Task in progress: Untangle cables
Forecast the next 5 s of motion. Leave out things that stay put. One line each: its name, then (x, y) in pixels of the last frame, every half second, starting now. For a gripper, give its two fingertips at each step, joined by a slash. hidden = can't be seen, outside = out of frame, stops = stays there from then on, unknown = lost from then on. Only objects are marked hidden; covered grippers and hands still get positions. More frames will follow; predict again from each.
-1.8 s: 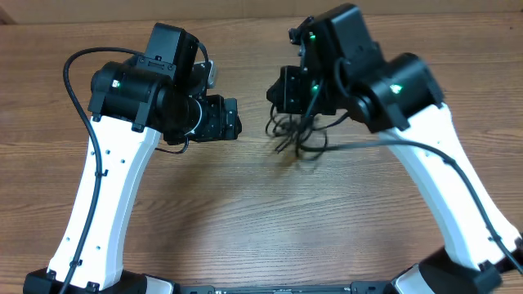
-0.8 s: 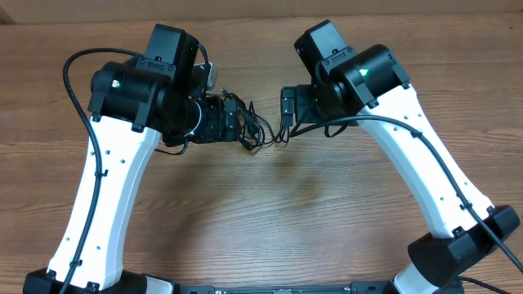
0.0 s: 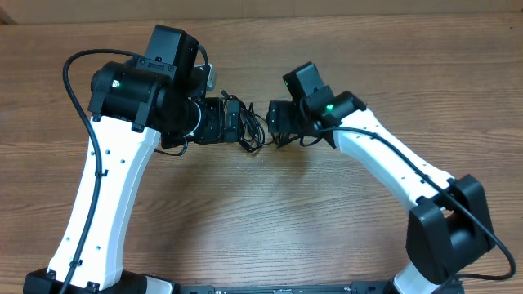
thin black USB cable: (258, 131) (258, 132) (258, 132) (278, 108) (286, 127) (277, 109) (279, 96) (281, 100) (286, 93) (279, 88) (286, 80)
thick black cable: (247, 125) (247, 125) (248, 125) (269, 128) (292, 167) (284, 151) (290, 137) (270, 137) (284, 132) (271, 130) (254, 127)
black cable with silver plugs: (246, 125) (246, 125) (247, 125) (268, 127) (290, 163) (283, 147) (290, 134) (272, 135) (284, 129) (272, 126) (255, 124)
robot's left gripper: (196, 136)/(242, 131) (196, 137)/(242, 131) (196, 137)/(242, 131) (197, 135)/(242, 130) (199, 137)/(244, 132) (216, 135)/(257, 135) (233, 132)/(268, 131) (235, 124)/(266, 119) (253, 131)/(281, 130) (245, 130)/(268, 131) (229, 127)/(230, 127)
robot's right gripper: (270, 120)/(301, 121) (273, 128)/(289, 129) (283, 133)/(283, 133) (285, 80)/(285, 80) (274, 78)/(274, 78) (266, 53)/(266, 53) (262, 39)/(262, 39) (285, 38)/(285, 38) (283, 36)/(283, 36) (279, 32)/(279, 32) (307, 34)/(307, 34)

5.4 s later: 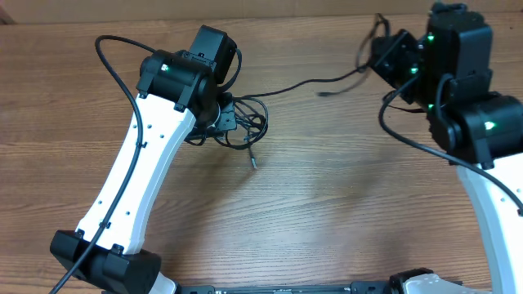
thin black USB cable: (323, 80) (343, 100) (366, 110) (304, 75) (317, 89) (316, 95) (296, 91) (298, 98) (331, 115) (356, 129) (349, 128)
thick black cable: (244, 124) (257, 135) (333, 148) (282, 137) (302, 156) (311, 164) (289, 159) (266, 157) stops
black cable with silver plugs: (244, 122) (262, 133) (345, 147) (288, 131) (307, 148) (313, 155) (287, 151) (259, 150) stops
robot's left gripper: (212, 129)/(213, 129) (197, 130)/(214, 126) (191, 132)/(221, 125) (209, 131)/(243, 125) (211, 130)/(245, 125) (209, 131)/(247, 125) (209, 132)/(247, 127) (209, 132)/(247, 127) (211, 132)/(248, 128) stops
robot's right gripper: (378, 47)/(378, 47) (399, 57)/(399, 57) (366, 53)/(366, 53) (317, 22)/(317, 22) (328, 44)/(328, 44) (308, 52)/(308, 52) (286, 28)/(286, 28) (297, 44)/(297, 44) (333, 45)/(333, 45) (359, 66)/(359, 66) (356, 69)/(356, 69)

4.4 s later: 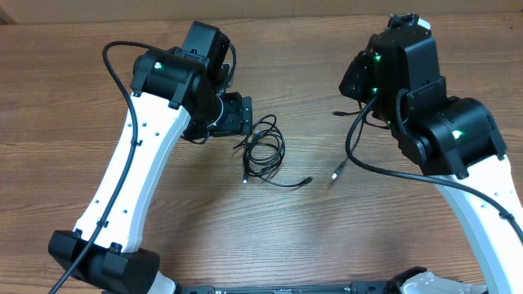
thin black USB cable: (358, 129) (350, 128) (343, 127) (342, 127) (342, 126) (350, 125) (376, 128) (396, 128) (411, 117) (451, 117) (490, 121)
robot's left gripper: (213, 132)/(250, 128) (214, 131)/(250, 127) (234, 136)/(260, 135) (232, 140)/(260, 140) (187, 175)/(225, 176) (181, 177)/(232, 178) (181, 176)/(232, 177) stops
robot's right gripper: (358, 66)/(358, 66) (358, 67)/(358, 67) (352, 69)/(352, 69) (352, 70)/(352, 70) (352, 70)/(352, 70) (355, 71)/(355, 71) (403, 71)/(403, 71) (421, 73)/(421, 73) (428, 71)/(428, 71) (511, 65)/(511, 65) outside

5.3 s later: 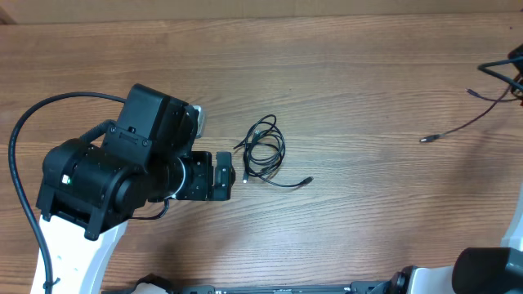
robot's left gripper: (182, 176)/(233, 176) (182, 175)/(233, 176) (183, 172)/(234, 172) (186, 165)/(236, 165) stops
robot's right gripper: outside outside (412, 72)/(438, 99) (314, 109)/(350, 117) (301, 113)/(336, 118) (302, 109)/(338, 114) (304, 111)/(340, 116) (304, 108)/(340, 113) (318, 100)/(355, 106) (340, 97)/(377, 108) (342, 92)/(378, 103)

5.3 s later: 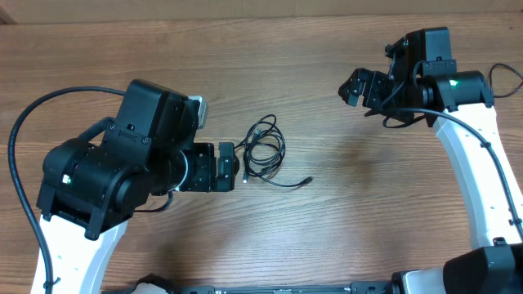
thick black cable: (268, 155) (268, 155) (268, 155) (268, 155) (268, 155) (268, 155) (268, 155) (269, 144) (270, 125) (264, 109) (257, 118)
black cable with silver plugs: (261, 148) (261, 148) (261, 148) (261, 148) (261, 148) (261, 148) (261, 148) (263, 136) (265, 116) (259, 103) (253, 121)
robot's left gripper: (186, 165)/(237, 165) (186, 165)/(237, 165) (186, 165)/(237, 165) (186, 165)/(237, 165) (175, 153)/(227, 152) (190, 156)/(240, 154) stops
robot's right gripper: (342, 93)/(378, 104) (342, 90)/(378, 101) (342, 92)/(378, 103) (359, 86)/(396, 101) (365, 90)/(400, 108) (318, 117)/(348, 124) (282, 135)/(302, 136) (278, 147)/(292, 148) (282, 149)/(282, 149) (275, 103)/(275, 103) (267, 107)/(267, 107)

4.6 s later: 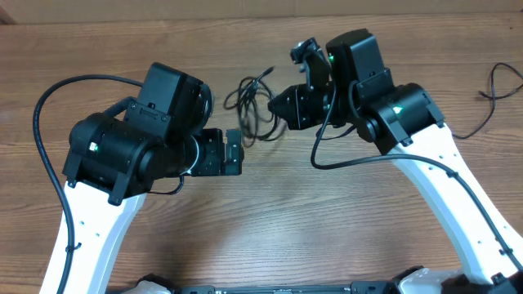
thick black cable: (257, 109) (257, 121) (260, 124) (267, 114) (247, 81) (291, 86) (249, 83) (256, 84) (264, 84) (268, 77) (282, 66)
black cable with silver plugs: (251, 106) (253, 125) (259, 134) (270, 132) (229, 107) (305, 116) (222, 135) (238, 124) (253, 114) (260, 100) (244, 93)
robot's left gripper: (192, 157)/(241, 155) (192, 156)/(242, 153) (192, 156)/(242, 154) (192, 156)/(242, 153) (192, 156)/(242, 154) (197, 156)/(235, 155) (221, 147)/(253, 148) (218, 129)/(245, 131) (219, 115)/(247, 117) (227, 107)/(228, 107) (186, 104)/(186, 104)
robot's right gripper: (273, 107)/(273, 107) (262, 111)/(262, 111) (270, 100)/(270, 100) (287, 93)/(287, 93) (285, 72)/(285, 72) (279, 51)/(279, 51) (283, 56)/(283, 56) (283, 55)/(283, 55) (283, 57)/(283, 57) (285, 57)/(285, 57) (351, 37)/(351, 37)

